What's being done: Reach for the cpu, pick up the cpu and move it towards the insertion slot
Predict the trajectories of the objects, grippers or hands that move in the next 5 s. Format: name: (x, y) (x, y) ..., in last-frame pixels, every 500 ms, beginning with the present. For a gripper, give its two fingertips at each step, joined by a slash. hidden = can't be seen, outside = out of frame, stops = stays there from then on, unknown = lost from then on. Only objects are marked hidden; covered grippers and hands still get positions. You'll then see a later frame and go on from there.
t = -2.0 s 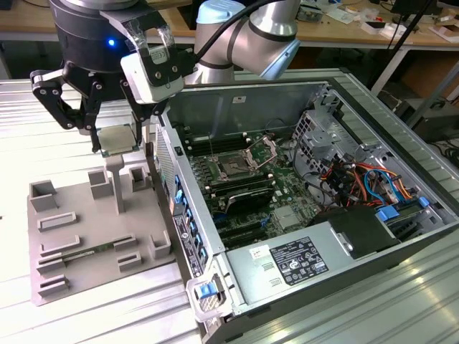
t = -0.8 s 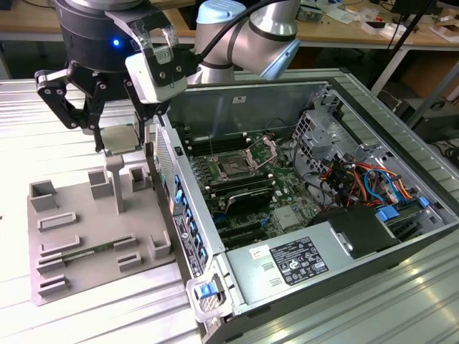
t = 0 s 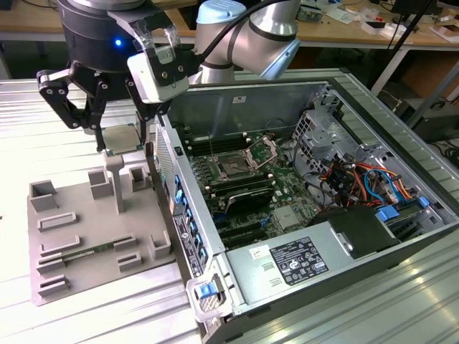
square silver CPU chip: (121, 139) (122, 139) (123, 139) (125, 138) (125, 138) (126, 138) (128, 138) (129, 138) stops
gripper: (141, 136)/(106, 143) (142, 136)/(107, 143) (143, 136)/(108, 142) (144, 136)/(109, 142) (145, 136)/(110, 142) (146, 135)/(112, 142) (147, 135)/(113, 142) (148, 135)/(114, 142) stops

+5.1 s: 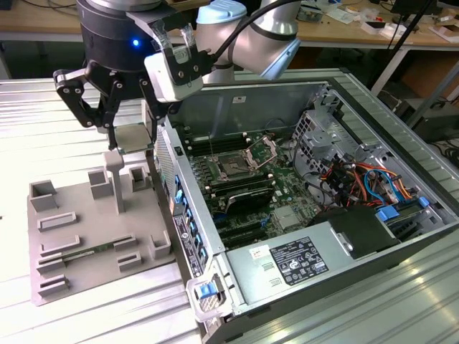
square silver CPU chip: (133, 138) (134, 138) (134, 138) (136, 138) (136, 138) (137, 138) (138, 138) (139, 138) stops
gripper: (151, 135)/(117, 141) (153, 135)/(119, 141) (153, 135)/(119, 141) (154, 135)/(120, 141) (155, 135)/(121, 141) (155, 134)/(122, 141) (156, 134)/(123, 141) (157, 134)/(124, 140) stops

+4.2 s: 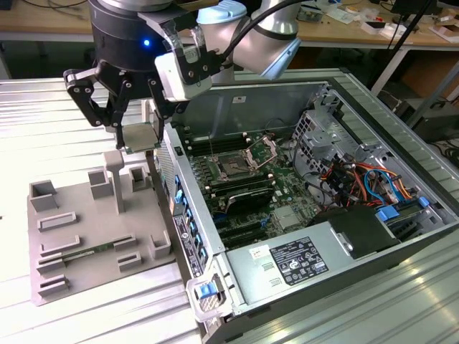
square silver CPU chip: (140, 137) (141, 137) (142, 137) (143, 136) (145, 136) (146, 136) (147, 136) stops
gripper: (158, 134)/(125, 140) (159, 134)/(126, 140) (161, 134)/(128, 140) (162, 134)/(129, 140) (163, 134)/(130, 140) (164, 133)/(131, 140) (165, 133)/(133, 139) stops

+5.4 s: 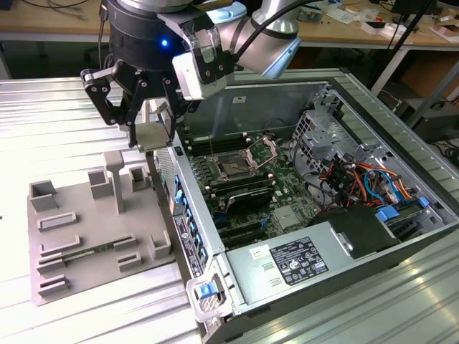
square silver CPU chip: (151, 135) (152, 135) (153, 135) (154, 135) (155, 135) (156, 135) (157, 135) (158, 135) stops
gripper: (169, 133)/(137, 139) (170, 133)/(138, 139) (171, 133)/(139, 139) (172, 132)/(140, 139) (172, 132)/(140, 138) (173, 132)/(141, 138) (174, 132)/(142, 138) (175, 132)/(143, 138) stops

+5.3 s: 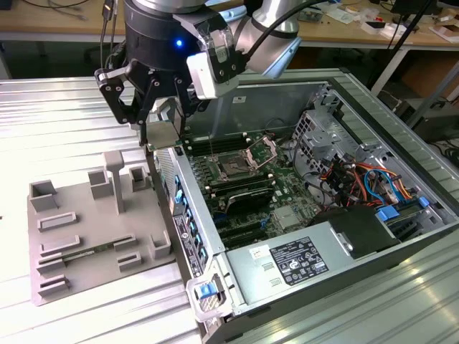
square silver CPU chip: (161, 134) (167, 134) (171, 133) (172, 133) (173, 133) (173, 133) (174, 133) stops
gripper: (178, 132)/(147, 138) (186, 131)/(156, 137) (187, 131)/(156, 137) (188, 131)/(158, 136) (189, 130)/(159, 136) (189, 130)/(159, 136) (190, 130)/(160, 136) (191, 130)/(161, 136) stops

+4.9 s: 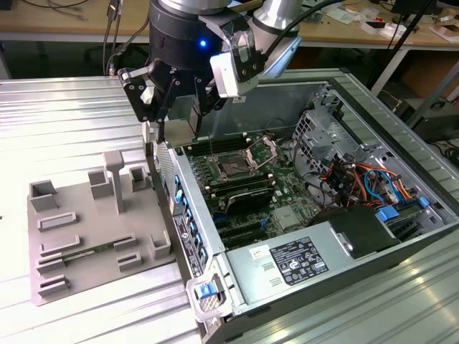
square silver CPU chip: (177, 133) (178, 133) (180, 132) (181, 132) (183, 132) (184, 132) (185, 132) (186, 132) (188, 132) (190, 132) (192, 132)
gripper: (194, 130)/(164, 136) (194, 130)/(164, 136) (196, 130)/(166, 135) (197, 129)/(168, 135) (198, 129)/(169, 135) (199, 129)/(170, 135) (200, 129)/(171, 135) (202, 129)/(172, 135) (203, 129)/(174, 135) (205, 129)/(176, 135) (208, 129)/(179, 135)

